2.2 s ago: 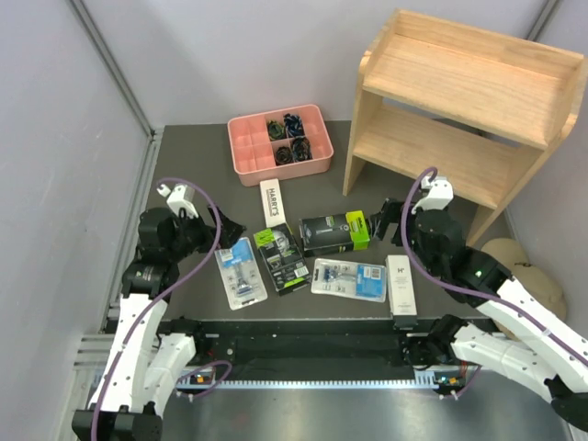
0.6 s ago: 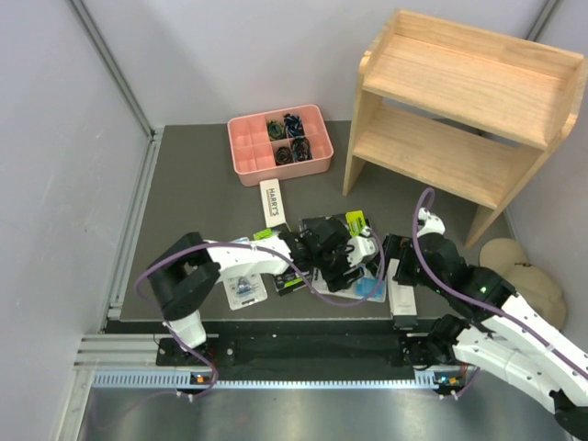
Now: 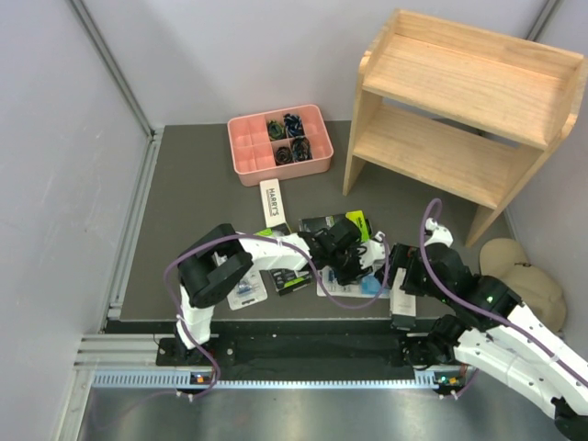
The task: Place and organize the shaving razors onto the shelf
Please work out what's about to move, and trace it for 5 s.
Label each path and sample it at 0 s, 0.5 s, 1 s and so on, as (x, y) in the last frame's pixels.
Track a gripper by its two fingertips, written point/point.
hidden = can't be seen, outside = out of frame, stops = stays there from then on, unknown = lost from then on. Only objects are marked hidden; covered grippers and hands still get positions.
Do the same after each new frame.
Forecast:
blue razor blister pack: (354, 280) (354, 276) (345, 268) (336, 259) (328, 264) (339, 263) (357, 260) (380, 256) (379, 257) (371, 254) (371, 254)
robot's left gripper: (356, 274)/(358, 283) (358, 274)/(359, 277) (348, 258)/(349, 261) (335, 251)/(338, 253) (328, 258)/(331, 261) (328, 264)/(331, 266) (306, 244)/(332, 263) (306, 243)/(324, 247) (331, 265)/(333, 258) (350, 274)/(351, 273) (351, 273)/(351, 273)
robot's right gripper: (376, 275)/(406, 279) (378, 275)/(407, 280) (388, 259)/(415, 265) (375, 262)/(397, 270) (341, 259)/(358, 269) (339, 259)/(340, 260) (356, 257)/(357, 258) (393, 254)/(395, 255) (390, 253)/(392, 253) (381, 250)/(382, 250) (383, 247)/(387, 249)

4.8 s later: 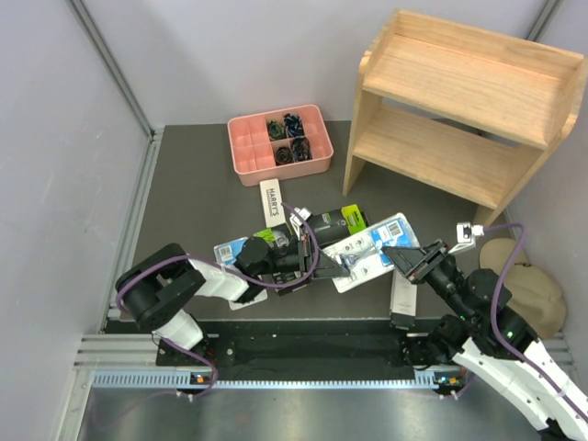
blue razor blister pack: (371, 253) (371, 257) (370, 239) (379, 202) (393, 172) (404, 143) (408, 138) (397, 132) (388, 128) stops
robot's left gripper: (350, 273)/(350, 273) (353, 275)/(353, 274) (353, 260)/(354, 260) (367, 225)/(367, 225) (379, 200)/(379, 200) (394, 163)/(395, 162) (400, 157)/(402, 155) (389, 148)/(391, 146) (381, 145)/(384, 141) (376, 149)/(389, 136) (365, 150)/(386, 138)
robot's right gripper: (383, 247)/(385, 248) (376, 249)/(390, 255) (376, 253)/(391, 258) (380, 259)/(395, 263) (383, 263)/(399, 268) (384, 265)/(401, 270) (385, 265)/(402, 271) (386, 266)/(403, 273) stops

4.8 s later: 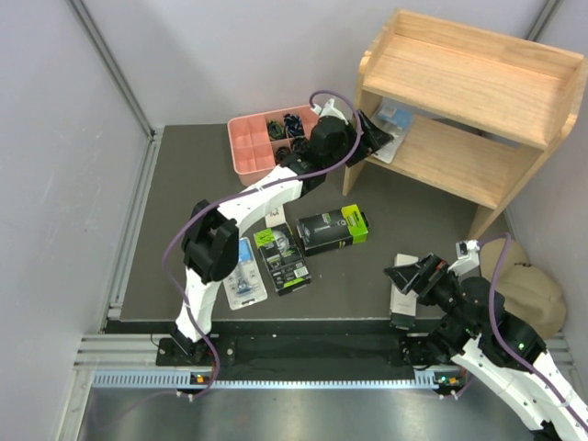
blue razor blister pack: (241, 273) (241, 273) (241, 273) (241, 273) (241, 273) (241, 273) (241, 273) (242, 272) (241, 254) (265, 259) (301, 277)
robot's left gripper: (370, 149)/(389, 137) (352, 157)/(376, 144) (327, 154)/(355, 144) (264, 193)/(292, 182) (228, 254)/(255, 240) (223, 290)/(247, 276) (229, 283)/(247, 274) (241, 273)/(241, 273) (236, 259)/(237, 259) (254, 254)/(255, 253) (297, 278)/(298, 278)
robot's right gripper: (386, 269)/(404, 277) (386, 270)/(404, 278) (386, 271)/(404, 278) (380, 271)/(399, 277) (357, 266)/(377, 271) (348, 268)/(367, 272) (349, 270)/(367, 274) (351, 272)/(368, 276) (348, 272)/(367, 277) (339, 262)/(357, 266) (330, 259)/(344, 264)

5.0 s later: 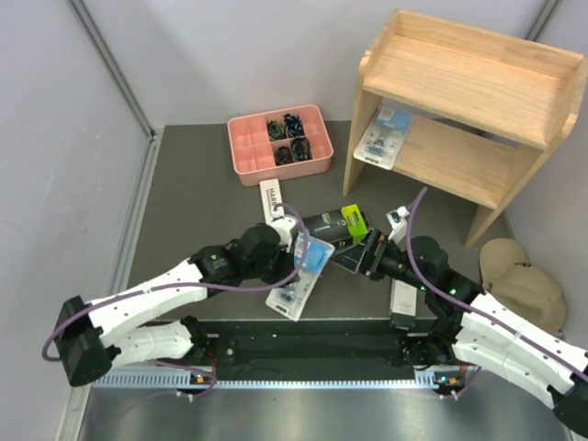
blue razor blister pack: (300, 277) (317, 280) (324, 282) (327, 283) (350, 269) (367, 259) (367, 259) (367, 260) stops
robot's left gripper: (295, 277)/(296, 277) (315, 281)/(316, 281) (320, 283)/(321, 283) (300, 263)/(328, 276) (284, 268)/(310, 269) (308, 272)/(318, 276) (326, 278)/(335, 282) (348, 279)/(352, 280) (353, 282)/(354, 283) (345, 286)/(347, 288) (339, 283)/(341, 285)
robot's right gripper: (331, 259)/(345, 263) (324, 264)/(337, 269) (328, 267)/(328, 267) (331, 268)/(332, 269) (359, 253)/(360, 253) (377, 250)/(378, 250) stops

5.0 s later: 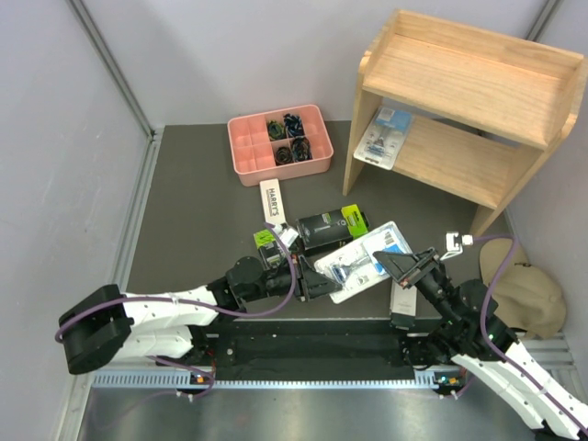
blue razor blister pack: (363, 262) (364, 261) (356, 250) (359, 237) (371, 220) (407, 186) (427, 164) (429, 150) (424, 147) stops
robot's left gripper: (339, 283)/(341, 285) (341, 286)/(341, 286) (336, 277)/(336, 277) (338, 266)/(338, 266) (352, 253)/(352, 253) (392, 216)/(392, 216) (428, 181)/(428, 181) (424, 172)/(424, 172) (419, 162)/(422, 158) (417, 168)/(429, 158) (410, 177)/(432, 164)
robot's right gripper: (375, 252)/(376, 252) (375, 251)/(379, 254) (373, 253)/(383, 258) (385, 250)/(397, 251) (400, 248)/(411, 245) (439, 243)/(445, 235) (448, 246)/(455, 239) (454, 246)/(461, 240) stops

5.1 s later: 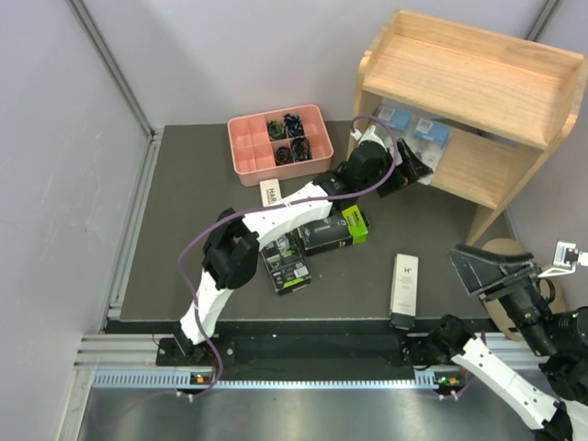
slim white razor box with H logo: (403, 290) (403, 290) (403, 290) (403, 290) (403, 290) (403, 290) (402, 289) (400, 282) (404, 267) (414, 262) (418, 261)
robot's left gripper: (405, 183)/(429, 170) (392, 193)/(418, 183) (378, 190)/(404, 188) (324, 223)/(353, 224) (306, 264)/(334, 263) (309, 268)/(335, 267) (311, 268)/(337, 267) (310, 269)/(336, 268) (318, 267)/(345, 269) (357, 267)/(383, 276) (381, 270)/(406, 281)
robot's right gripper: (450, 248)/(459, 244) (450, 248)/(458, 244) (442, 248)/(451, 245) (394, 257)/(421, 266) (392, 274)/(424, 285) (387, 283)/(418, 293) (388, 290)/(411, 296) (389, 285)/(404, 290) (394, 267)/(407, 274) (405, 261)/(415, 270) (407, 260)/(417, 269)

